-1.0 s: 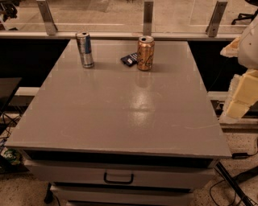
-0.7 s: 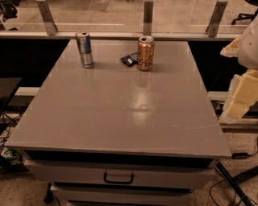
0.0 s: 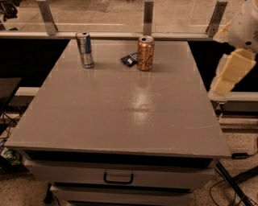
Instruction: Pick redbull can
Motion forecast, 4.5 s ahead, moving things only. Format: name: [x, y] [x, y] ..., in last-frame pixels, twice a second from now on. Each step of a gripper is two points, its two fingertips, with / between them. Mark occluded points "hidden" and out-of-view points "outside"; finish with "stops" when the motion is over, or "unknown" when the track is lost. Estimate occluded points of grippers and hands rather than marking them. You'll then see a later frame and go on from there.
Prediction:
robot gripper: [214, 97]/[214, 39] [182, 81]/[186, 35] [150, 66]/[157, 31] [125, 60]/[134, 31] [104, 55]/[113, 31] [91, 54]/[100, 32] [83, 55]/[91, 33] [78, 56]/[86, 35] [78, 54]/[85, 38] [80, 49]/[84, 40]

